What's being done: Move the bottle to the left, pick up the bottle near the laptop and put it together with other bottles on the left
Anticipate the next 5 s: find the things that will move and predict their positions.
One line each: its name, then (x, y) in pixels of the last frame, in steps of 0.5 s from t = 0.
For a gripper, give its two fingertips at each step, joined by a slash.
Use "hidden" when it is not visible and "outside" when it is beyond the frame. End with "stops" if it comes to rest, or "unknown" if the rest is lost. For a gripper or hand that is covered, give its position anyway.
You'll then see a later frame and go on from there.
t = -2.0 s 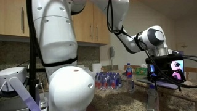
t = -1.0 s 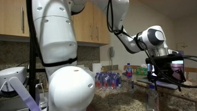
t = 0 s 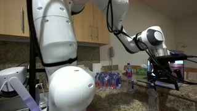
clear bottle with blue cap: (153, 101) (153, 101) (153, 101) (153, 101) (153, 101) (153, 101) (153, 101) (153, 101) (154, 100) (156, 100) (158, 100)
gripper: (177, 90)/(157, 90) (172, 89)/(154, 90) (171, 90)/(155, 91) (170, 88)/(155, 90) (166, 88)/(154, 90) (168, 89)/(156, 91) (154, 84)/(146, 87) (158, 83)/(149, 86) (158, 86)/(149, 89) (155, 90)/(150, 91) (156, 88)/(150, 90)

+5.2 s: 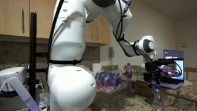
clear bottle with blue cap: (158, 101) (158, 101) (156, 100) (150, 98) (138, 95) (127, 91) (119, 87) (116, 86) stops
gripper: (158, 86)/(151, 88) (161, 89)/(153, 90) (159, 90)/(155, 91) (153, 88)/(150, 88) (140, 85)/(138, 85) (128, 82)/(126, 82) (120, 79)/(119, 80) (116, 79)/(115, 80) (117, 79)/(116, 80) (117, 78)/(115, 80) (122, 75)/(120, 76)

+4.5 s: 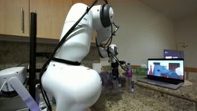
gripper: (118, 78)/(115, 80) (123, 74)/(121, 76) (130, 71)/(128, 73) (130, 68)/(127, 71) (127, 60)/(122, 63) (130, 62)/(125, 65) (133, 60)/(127, 63) (131, 62)/(124, 64) (132, 66)/(125, 66) (131, 66)/(126, 67) (129, 66)/(125, 67)

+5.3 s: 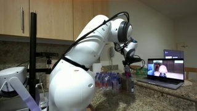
Fiji bottle with red flower label: (128, 71) (127, 71) (128, 71) (128, 71) (128, 71) (127, 71) (125, 72) (125, 73) (123, 68) (120, 66) (124, 71)
gripper: (128, 66)/(125, 67) (130, 65)/(124, 67) (130, 65)/(124, 66) (128, 65)/(124, 66) (127, 65)/(124, 66) (126, 65)/(124, 66) (124, 65)/(122, 66) (123, 66)/(120, 67) (123, 61)/(120, 62) (118, 58)/(115, 59) (124, 62)/(120, 62)

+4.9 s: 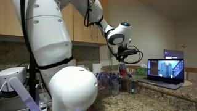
Fiji bottle with red flower label: (123, 69) (129, 82) (128, 86) (128, 87) (128, 87) (126, 86) (125, 85) stops
gripper: (123, 61)/(119, 61) (129, 71)/(126, 72) (126, 77)/(123, 77) (128, 78)/(125, 78) (128, 79)/(125, 79) (126, 77)/(123, 77) (125, 76)/(122, 76) (125, 74)/(121, 75) (126, 74)/(121, 75) (129, 80)/(121, 79) (137, 86)/(126, 86)

